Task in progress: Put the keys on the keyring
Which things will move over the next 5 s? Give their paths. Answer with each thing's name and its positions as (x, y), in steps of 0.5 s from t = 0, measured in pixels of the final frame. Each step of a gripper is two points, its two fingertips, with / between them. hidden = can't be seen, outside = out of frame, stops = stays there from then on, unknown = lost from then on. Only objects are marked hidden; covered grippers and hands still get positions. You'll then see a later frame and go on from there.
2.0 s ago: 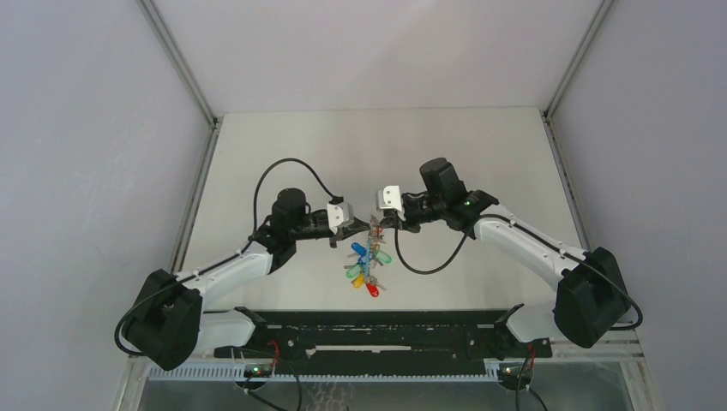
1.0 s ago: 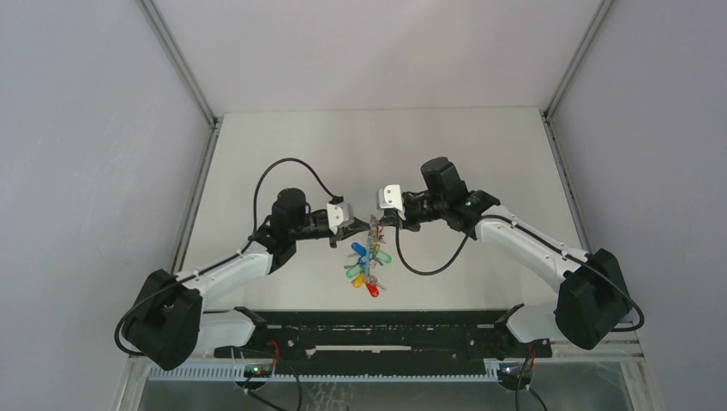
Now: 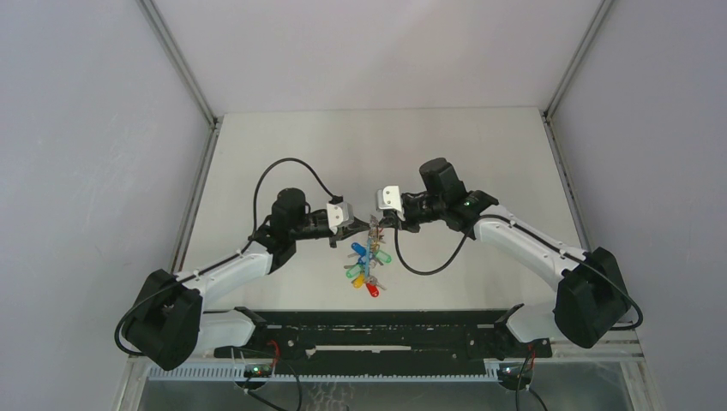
large metal keyring with coloured keys: (370, 252) (370, 252) (370, 252) (370, 252) (370, 252) (370, 251) (370, 250) (369, 243) (370, 237) (372, 244) (373, 244)
robot's left gripper: (370, 227)/(370, 227) (370, 227)/(370, 227) (370, 227)/(370, 227) (370, 226)/(370, 226) (371, 225)/(371, 225) (371, 224)/(371, 224) (371, 224)/(371, 224) (369, 211)/(369, 211) (369, 214)/(369, 214) (372, 222)/(372, 222) (372, 224)/(372, 224)

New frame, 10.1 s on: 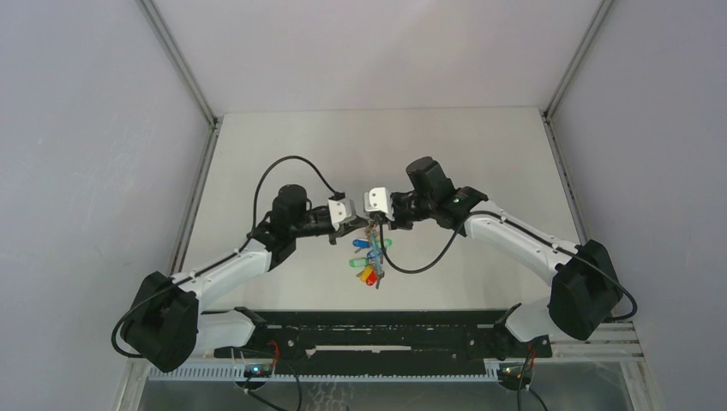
robot's left gripper: (369, 224)/(369, 224) (370, 222)/(370, 222) (371, 220)/(371, 220) (371, 216)/(371, 216) (370, 214)/(370, 214) (369, 211)/(369, 211) (368, 206)/(368, 206) (368, 203)/(368, 203) (359, 196)/(362, 199) (363, 207)/(366, 215) (364, 211)/(365, 218)

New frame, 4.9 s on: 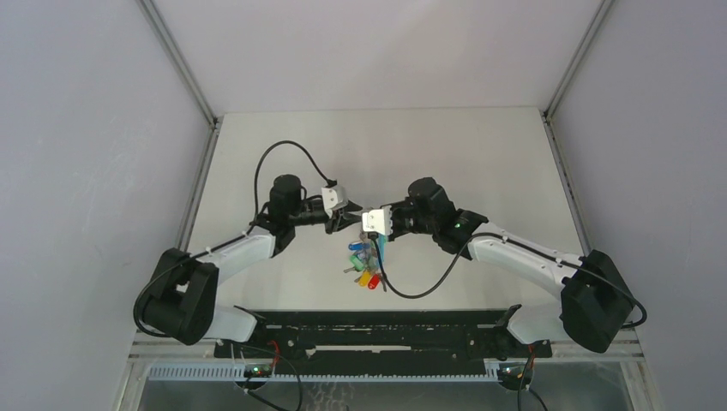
key with red outline tag: hidden (371, 210) hidden hidden (378, 207) (381, 205) (379, 207) (380, 212) (382, 214) (386, 211) (390, 218)
robot's left gripper: (363, 210)/(364, 217) (367, 211)/(368, 217) (372, 213)/(372, 218) (374, 213)/(374, 213) (372, 204)/(372, 204) (372, 199)/(372, 199) (375, 202)/(375, 202) (377, 207)/(377, 207) (377, 208)/(377, 208) (373, 204)/(375, 208) (376, 210)/(377, 214)
robot's right gripper: (376, 214)/(376, 213) (375, 215)/(374, 215) (374, 216)/(374, 216) (377, 217)/(377, 216) (379, 214)/(379, 214) (381, 213)/(382, 208) (391, 204)/(393, 194) (380, 210)/(380, 203) (378, 209)/(378, 208) (379, 204)/(379, 204) (382, 212)/(382, 212)

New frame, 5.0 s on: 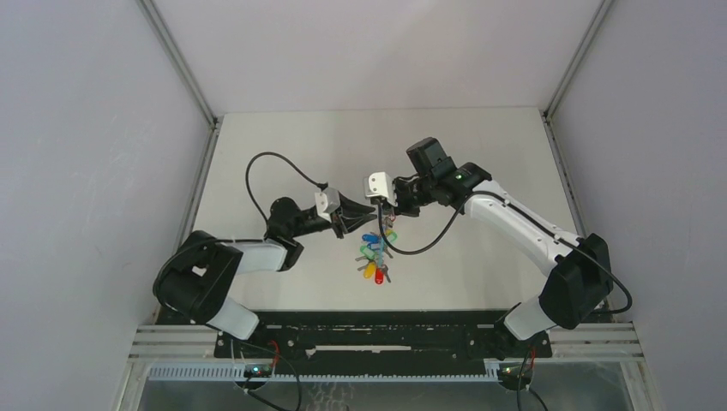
robot's right gripper: (382, 213)/(382, 212) (381, 214)/(381, 213) (380, 213)/(380, 213) (391, 207)/(391, 200) (386, 211)/(386, 204) (384, 211)/(384, 210) (382, 207)/(382, 206) (383, 214)/(382, 214) (382, 216)/(382, 216) (397, 214)/(396, 203) (389, 212)/(388, 201)

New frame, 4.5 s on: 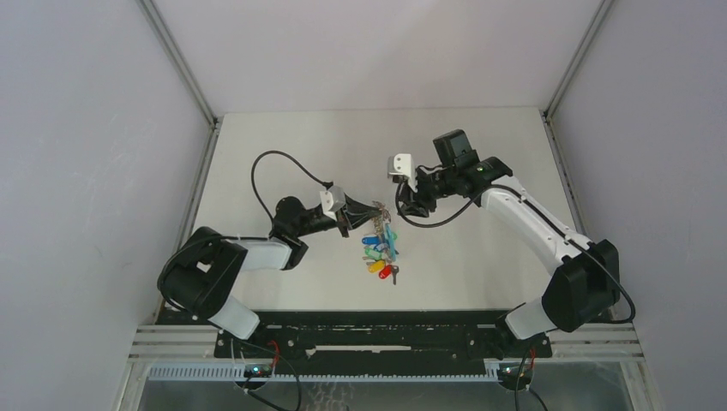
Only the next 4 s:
large metal keyring with coloured keys: (384, 237) (384, 237) (384, 236) (384, 237) (384, 238) (386, 233) (392, 222) stops
key with red outline tag: (382, 210) (383, 210) (384, 210) (384, 211) (383, 212) (383, 202) (385, 186) stops
robot's left gripper: (382, 211)/(382, 211) (382, 210)/(382, 210) (381, 210)/(381, 210) (382, 211)/(382, 211) (382, 211)/(382, 211) (384, 194)/(384, 194) (384, 181)/(394, 186) (300, 178)/(327, 171) (256, 199)/(286, 187)
robot's right gripper: (397, 213)/(397, 201) (389, 212)/(388, 202) (388, 209)/(388, 209) (387, 212)/(387, 212) (391, 210)/(393, 204) (422, 206)/(450, 188) (445, 213)/(478, 205) (458, 207)/(493, 205) (464, 206)/(499, 206)

